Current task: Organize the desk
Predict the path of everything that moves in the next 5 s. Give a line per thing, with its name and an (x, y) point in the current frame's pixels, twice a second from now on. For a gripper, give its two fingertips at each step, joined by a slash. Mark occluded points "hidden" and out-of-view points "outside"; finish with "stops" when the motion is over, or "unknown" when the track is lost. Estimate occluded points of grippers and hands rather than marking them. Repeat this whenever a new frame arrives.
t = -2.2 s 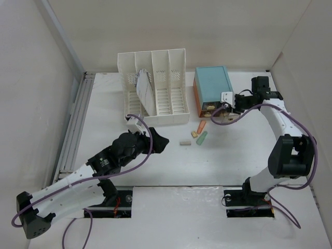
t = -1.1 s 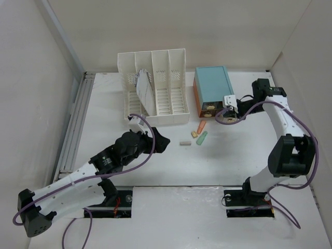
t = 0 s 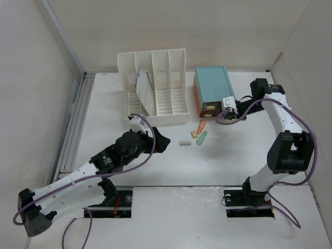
clear drawer with gold knob: (227, 115) (224, 109) (222, 105) stops
robot's left gripper: (155, 139)/(169, 140) (155, 139)/(169, 140) (165, 138)/(171, 138) (197, 133)/(206, 134) (207, 120)/(220, 120) (200, 120)/(212, 119) (204, 116)/(217, 115) (200, 117)/(212, 116) (203, 117)/(210, 116) (201, 124)/(204, 124) (198, 123)/(208, 122)
robot's right gripper: (224, 118)/(224, 118) (226, 116)/(226, 116) (221, 105)/(221, 105) (229, 97)/(229, 97) (228, 98)/(232, 94) (231, 97)/(235, 93) (233, 96)/(238, 93) (233, 97)/(238, 94) stops

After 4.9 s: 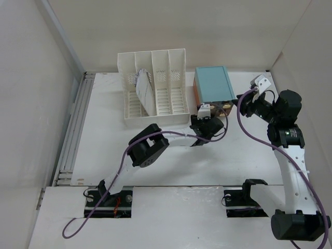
robot's left gripper: (198, 124)/(208, 123) (200, 113)/(210, 113) (200, 114)/(209, 114) (200, 114)/(209, 114) (201, 115)/(210, 115) (200, 117)/(211, 116) (209, 121)/(220, 120) (205, 119)/(215, 117) (205, 118)/(215, 116) (207, 117)/(214, 116) (201, 119)/(213, 117)

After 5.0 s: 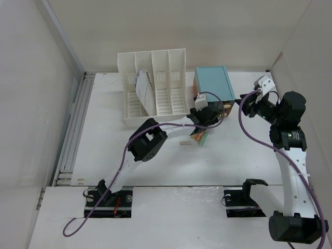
robot's left gripper: (201, 119)/(213, 117) (203, 117)/(211, 116) (205, 117)/(210, 116) (207, 117)/(210, 117) (208, 118)/(210, 117) (208, 118)/(210, 118) (208, 122)/(209, 122) (209, 127)/(210, 127) (200, 113)/(217, 112) (156, 128)/(166, 127) (147, 134)/(163, 133)
robot's right gripper: (235, 99)/(240, 95) (237, 98)/(241, 95) (238, 98)/(242, 95) (238, 98)/(242, 95) (238, 98)/(242, 95) (238, 98)/(243, 95) (239, 98)/(243, 95) (239, 98)/(244, 95) (232, 108)/(247, 93) (223, 130)/(227, 121) (205, 132)/(208, 122)

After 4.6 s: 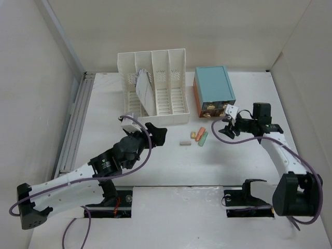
robot's left gripper: (151, 130)/(166, 128) (146, 134)/(162, 133) (147, 135)/(162, 134) (147, 135)/(162, 134) (146, 135)/(162, 135) (146, 135)/(161, 135) (146, 135)/(160, 135) (145, 135)/(160, 134) (145, 135)/(159, 135) (145, 135)/(159, 135) (177, 141)/(189, 139)
robot's right gripper: (218, 130)/(221, 121) (205, 130)/(208, 121) (202, 123)/(208, 116) (207, 119)/(213, 115) (208, 118)/(214, 114) (209, 117)/(214, 114) (208, 118)/(214, 114) (209, 119)/(212, 116) (200, 123)/(203, 119) (205, 114)/(209, 106) (220, 103)/(223, 100)

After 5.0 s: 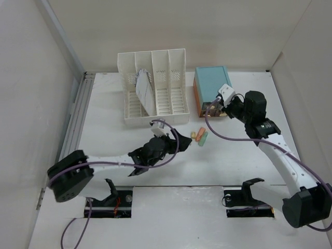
robot's left gripper: (179, 140)/(191, 138) (170, 122)/(180, 122) (143, 126)/(155, 126) (144, 128)/(157, 128) (151, 129)/(165, 130) (153, 129)/(167, 128) (170, 127)/(179, 123) (167, 124)/(173, 122) (165, 127)/(173, 125) (189, 131)/(193, 128) (207, 115)/(212, 109)
robot's right gripper: (221, 102)/(222, 101) (228, 115)/(239, 99) (236, 123)/(240, 110) (221, 142)/(218, 129) (207, 130)/(207, 118) (209, 127)/(210, 115) (207, 121)/(212, 109) (217, 103)/(233, 87) (225, 106)/(241, 92) (214, 113)/(227, 108) (232, 93)/(249, 90)

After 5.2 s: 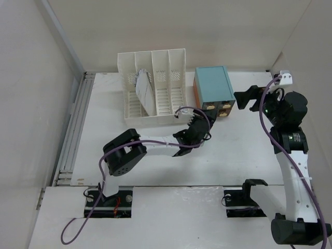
clear drawer with gold knob: hidden hidden (206, 107) (206, 107) (206, 107) (206, 107) (206, 107) (207, 108) (207, 109) (208, 112) (209, 115)
robot's left gripper: (212, 116)/(216, 109) (211, 124)/(214, 118) (210, 119)/(212, 112) (208, 119)/(210, 113) (206, 119)/(209, 113) (208, 117)/(210, 113) (208, 117)/(210, 113) (208, 117)/(209, 114) (209, 118)/(210, 115) (210, 121)/(211, 117) (211, 125)/(212, 122)

